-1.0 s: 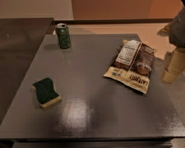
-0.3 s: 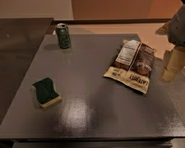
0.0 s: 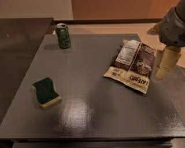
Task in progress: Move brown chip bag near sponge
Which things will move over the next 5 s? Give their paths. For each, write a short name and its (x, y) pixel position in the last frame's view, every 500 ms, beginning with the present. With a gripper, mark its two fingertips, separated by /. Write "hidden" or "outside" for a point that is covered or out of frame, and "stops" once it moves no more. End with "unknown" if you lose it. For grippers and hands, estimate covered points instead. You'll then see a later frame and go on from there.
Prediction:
brown chip bag: (133, 66) (133, 66) (133, 66) (133, 66) (133, 66) (133, 66) (133, 66) (132, 65) (132, 63) (128, 65) (119, 67)
robot gripper: (147, 33)/(155, 80) (135, 33)/(149, 75) (125, 32)/(145, 68) (121, 33)/(147, 63) (121, 34)/(146, 60) (121, 36)/(149, 60) (123, 42)/(147, 60) (124, 45)/(139, 57) (128, 49)/(132, 53) (125, 47)/(129, 51) (118, 45)/(122, 49)

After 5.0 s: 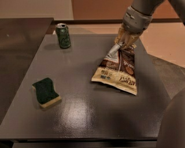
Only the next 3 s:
brown chip bag: (119, 67) (108, 74) (99, 83) (91, 90) (87, 92) (85, 93) (83, 93)
robot gripper: (118, 45)/(122, 49) (107, 50)/(111, 54) (95, 59)/(100, 63) (84, 66)/(89, 71) (76, 65)/(89, 76) (68, 59)/(95, 80) (60, 53)/(100, 84)

